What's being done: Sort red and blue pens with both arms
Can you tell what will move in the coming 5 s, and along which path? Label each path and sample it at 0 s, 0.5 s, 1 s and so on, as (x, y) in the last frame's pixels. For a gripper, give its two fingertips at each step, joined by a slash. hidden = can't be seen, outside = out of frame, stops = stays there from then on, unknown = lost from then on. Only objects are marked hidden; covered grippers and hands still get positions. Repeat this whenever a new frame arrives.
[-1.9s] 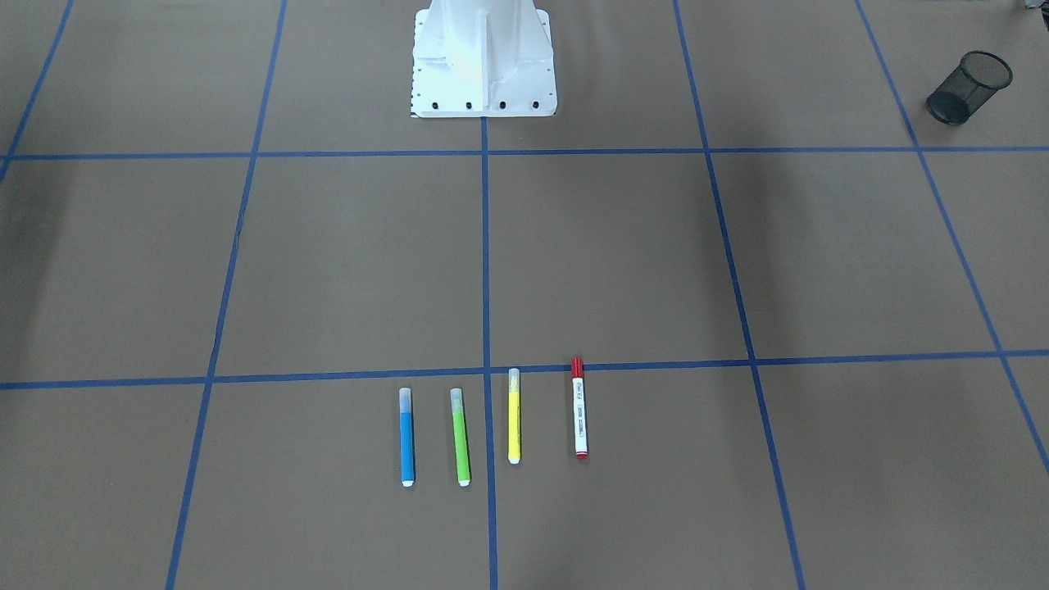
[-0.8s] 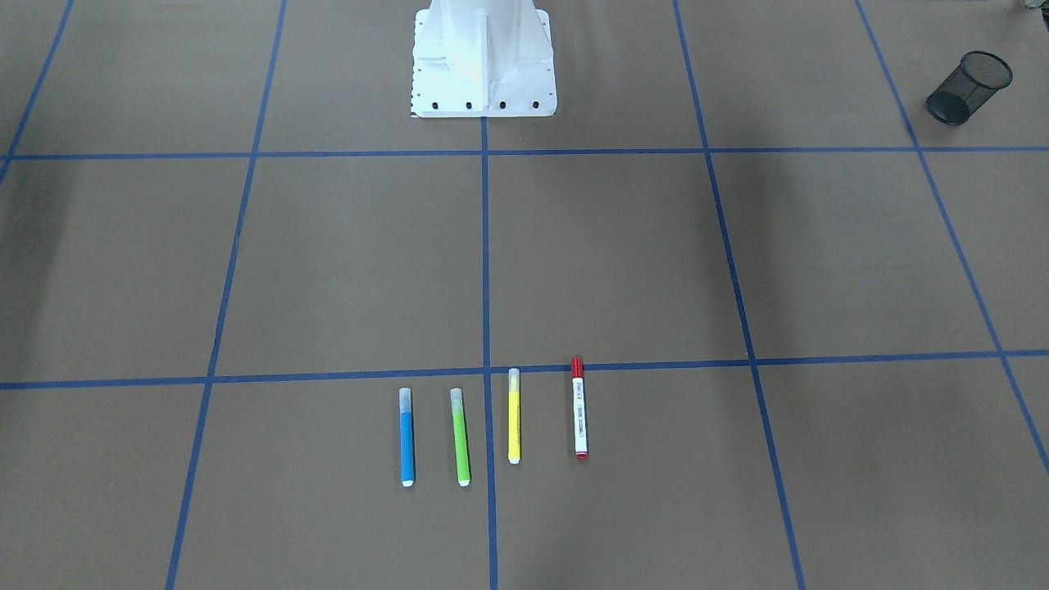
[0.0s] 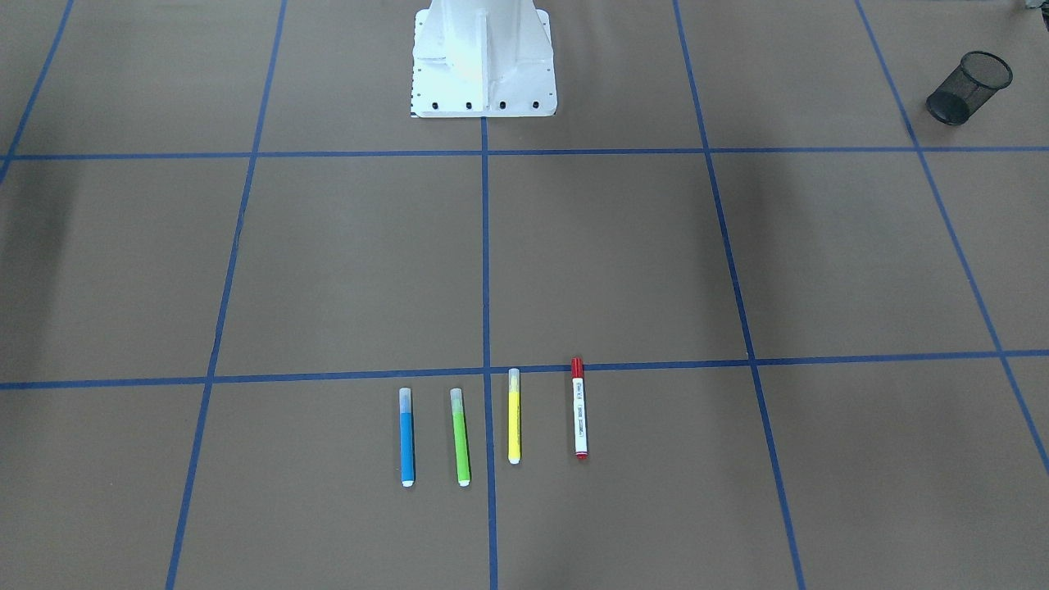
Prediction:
robot's left gripper: outside outside (1018, 344)/(941, 331) (803, 373)/(733, 367) (668, 395)/(604, 394) (616, 395)/(559, 393) (601, 388)/(552, 386) (593, 387)/(554, 385) (589, 386)/(558, 385) stops
robot's right gripper: outside outside outside outside (1, 327)/outside (57, 344)/outside (93, 351)/(20, 359) (113, 352)/(42, 359) (124, 351)/(52, 359) stops

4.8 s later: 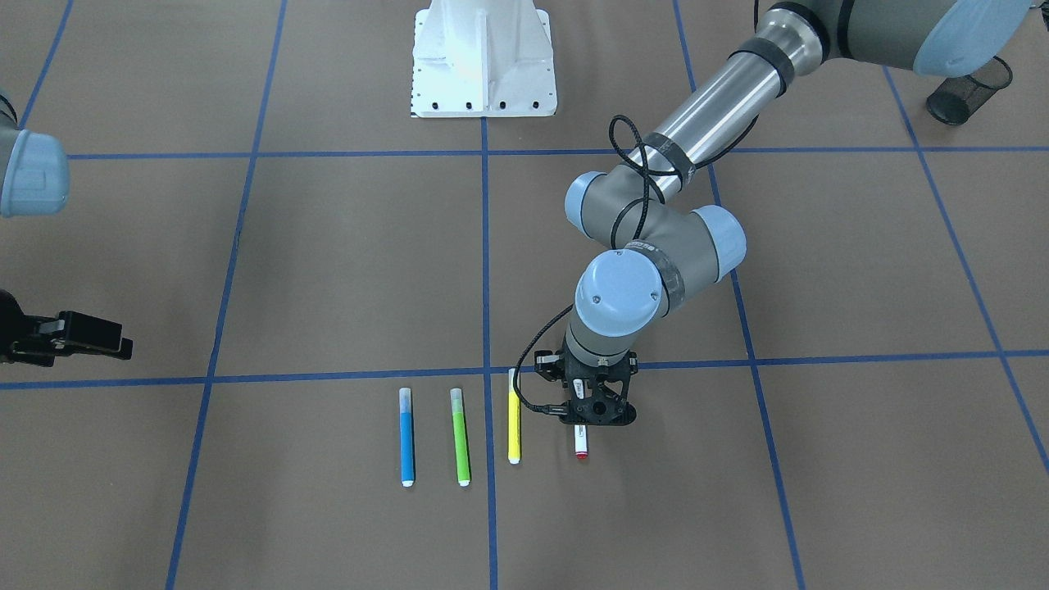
red and white marker pen: (579, 408) (577, 409) (622, 404) (693, 394) (766, 381) (842, 365) (868, 357) (882, 351) (894, 346) (902, 342) (929, 330)
robot's left gripper: (586, 385)/(562, 384) (578, 385)/(568, 384) (591, 379)/(580, 379) (669, 359)/(658, 361) (741, 347)/(730, 349) (817, 333)/(806, 336) (864, 319)/(854, 323) (870, 319)/(860, 322) (876, 316)/(866, 319) stops
robot's right gripper: (127, 351)/(55, 359) (127, 351)/(56, 359) (137, 360)/(63, 371) (231, 401)/(157, 407) (328, 413)/(257, 418) (376, 415)/(307, 422) (400, 421)/(338, 425) (411, 411)/(362, 413) (421, 406)/(379, 407) (420, 405)/(385, 407) (408, 406)/(397, 407)

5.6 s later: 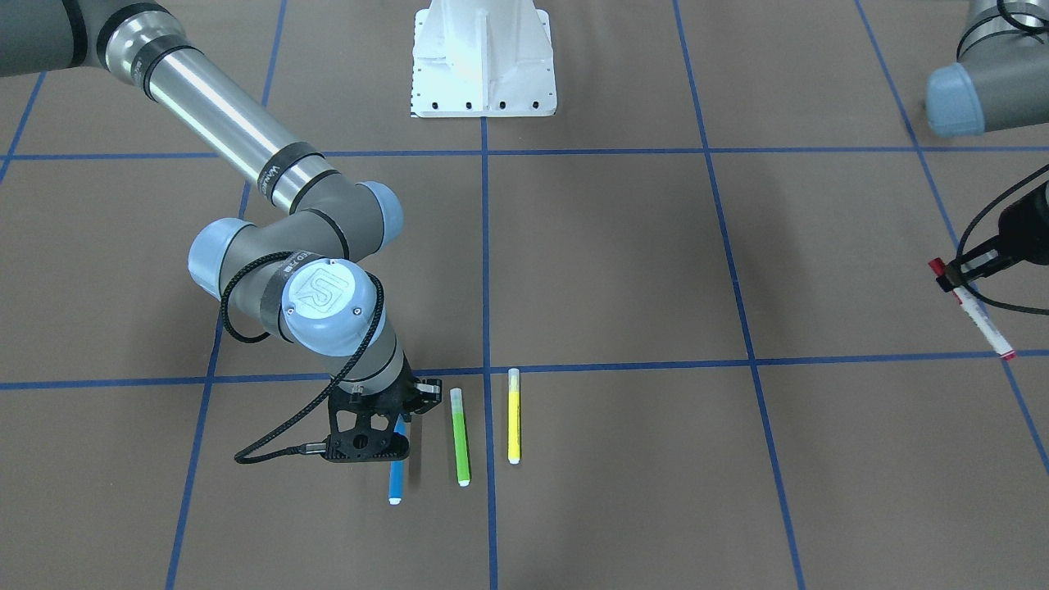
red and white marker pen: (972, 310) hidden hidden hidden hidden (1032, 60) (1017, 52) (1002, 44) (989, 56) (977, 71) (967, 84)
blue pen: (398, 454) (356, 457) (316, 461) hidden hidden hidden hidden hidden hidden hidden hidden
robot's left gripper: (949, 284)/(940, 287) (1032, 242)/(1023, 245) outside outside outside (1010, 33)/(1005, 38) (995, 22)/(993, 28) (985, 30)/(984, 36) (982, 33)/(981, 40) (991, 24)/(988, 54) (1017, 41)/(1015, 76)
robot's right gripper: (408, 417)/(396, 417) (385, 417)/(373, 418) (319, 414)/(305, 416) (180, 419)/(163, 423) outside outside outside outside outside outside outside

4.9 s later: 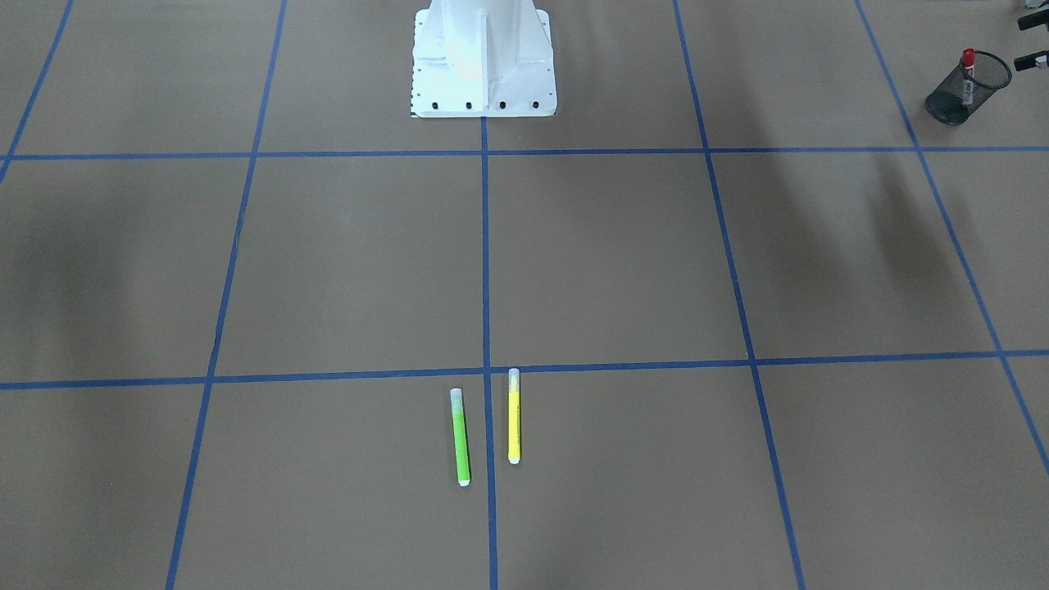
robot's left gripper: (1011, 34)/(1009, 70) outside outside outside outside outside outside outside outside outside outside

